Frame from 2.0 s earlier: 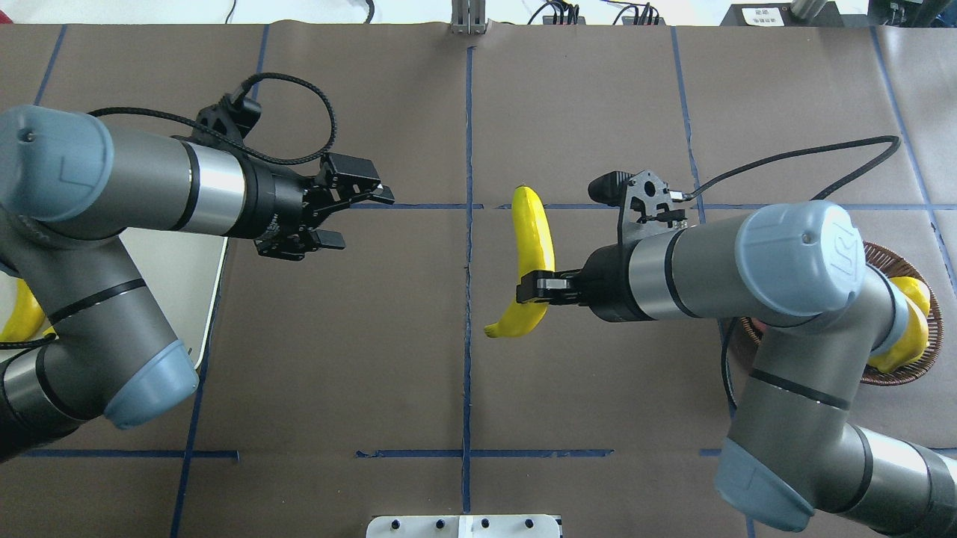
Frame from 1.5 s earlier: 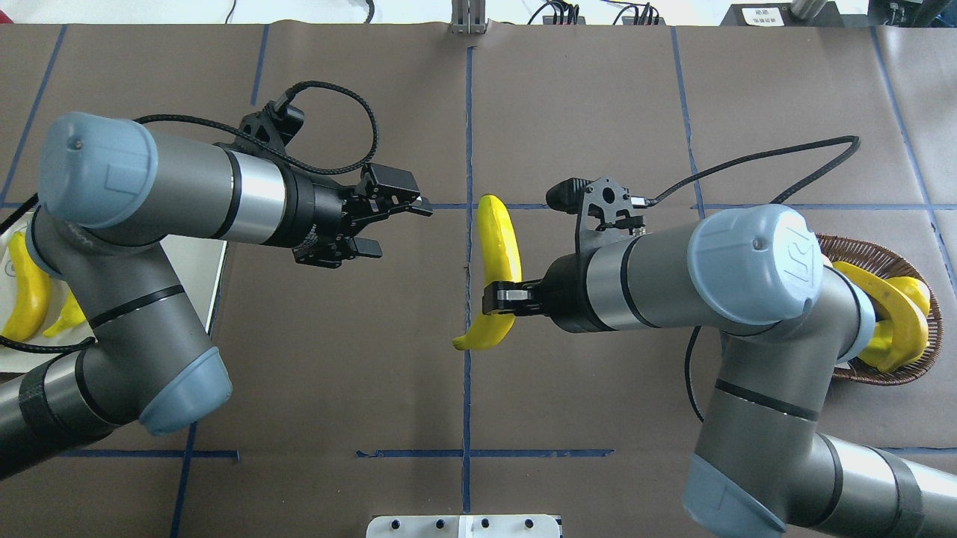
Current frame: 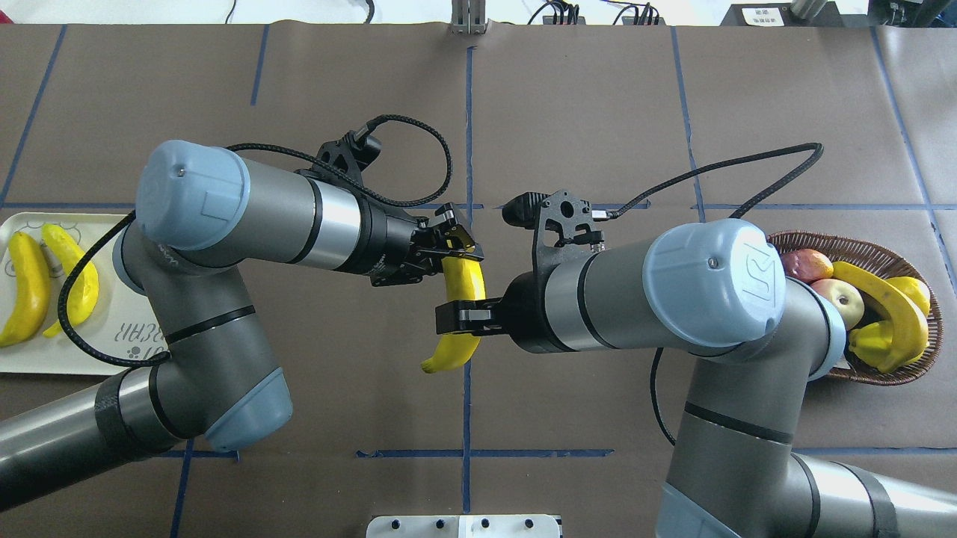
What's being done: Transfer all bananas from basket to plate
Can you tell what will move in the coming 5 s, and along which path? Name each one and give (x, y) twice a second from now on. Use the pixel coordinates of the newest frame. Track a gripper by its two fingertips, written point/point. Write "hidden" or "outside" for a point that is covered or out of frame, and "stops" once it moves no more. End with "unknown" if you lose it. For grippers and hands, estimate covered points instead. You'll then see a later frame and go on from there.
yellow banana: (462, 299) (430, 284) (280, 262) (129, 278) (99, 285) (109, 285) (117, 284) stops
robot's left gripper: (458, 264)/(477, 252) (422, 245)/(440, 232) (267, 228)/(286, 219) (122, 250)/(143, 245) (98, 259)/(121, 254) (80, 256)/(135, 245) (101, 241)/(161, 229) (145, 247)/(205, 233) (156, 249)/(215, 234) stops
robot's right gripper: (438, 324)/(493, 322) (442, 320)/(510, 319) (500, 275)/(570, 280) (561, 244)/(629, 247) (573, 237)/(641, 240) (646, 227)/(713, 224) (826, 230)/(891, 215) (946, 288)/outside (925, 285)/outside (894, 311)/(944, 324) (884, 321)/(933, 331)

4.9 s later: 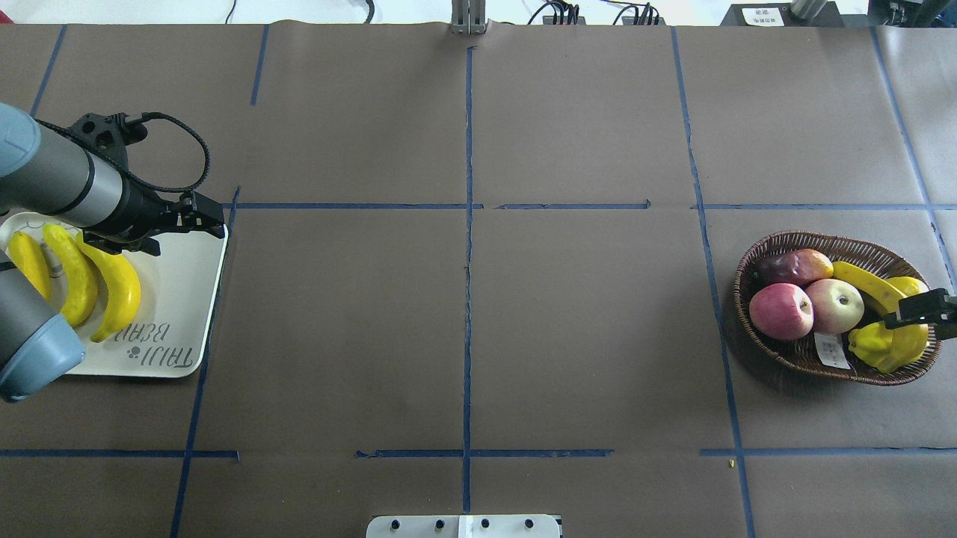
yellow banana: (894, 309) (910, 292) (921, 258) (843, 199) (699, 176) (584, 207) (480, 239) (465, 259) (461, 259) (448, 252) (434, 246)
robot's left gripper: (159, 248)/(218, 232) (159, 248)/(218, 233) (159, 248)/(219, 232) (175, 242)/(234, 227) (253, 222)/(306, 196) (313, 204)/(358, 162) (377, 210)/(417, 158) (422, 227)/(462, 175) (439, 244)/(476, 197) (452, 225)/(467, 207) (428, 217)/(443, 199)
robot's right gripper: (886, 320)/(936, 331) (888, 324)/(910, 328) (931, 282)/(951, 286) (860, 215)/(879, 217) (658, 188)/(680, 192) (503, 242)/(529, 246) (458, 278)/(487, 280) (451, 285)/(479, 286) (449, 285)/(478, 287) (444, 286)/(484, 288) (436, 286)/(502, 288)

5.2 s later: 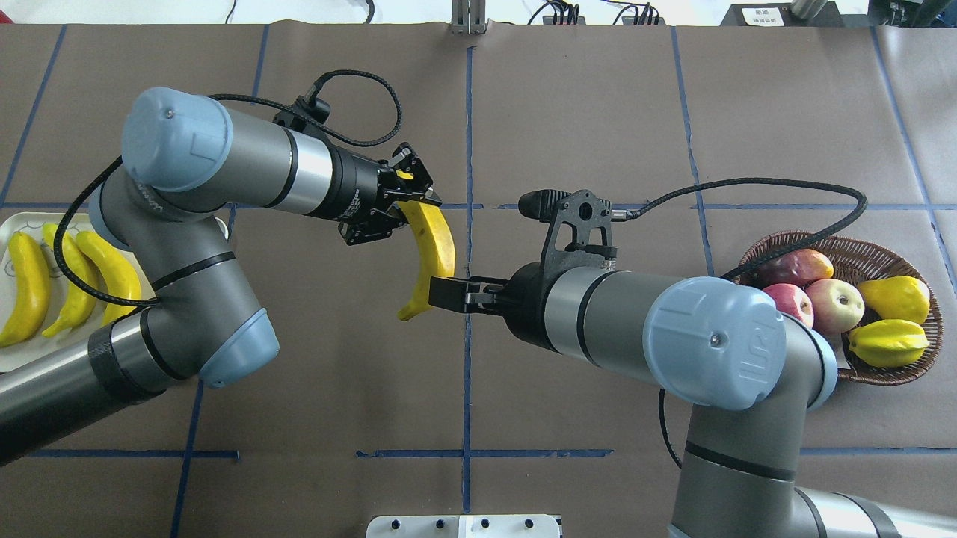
yellow banana: (429, 244) (257, 254) (162, 280) (173, 284) stops
robot's left gripper: (396, 221)/(411, 206) (267, 223)/(285, 215) (167, 250)/(187, 243) (141, 262)/(193, 238) (121, 251)/(178, 231) outside/(52, 198) outside outside outside stops
robot's right gripper: (447, 277)/(514, 281) (519, 225)/(588, 234) (573, 197)/(641, 203) (624, 183)/(691, 185) (772, 159)/(838, 145) (940, 142)/outside outside outside outside outside outside

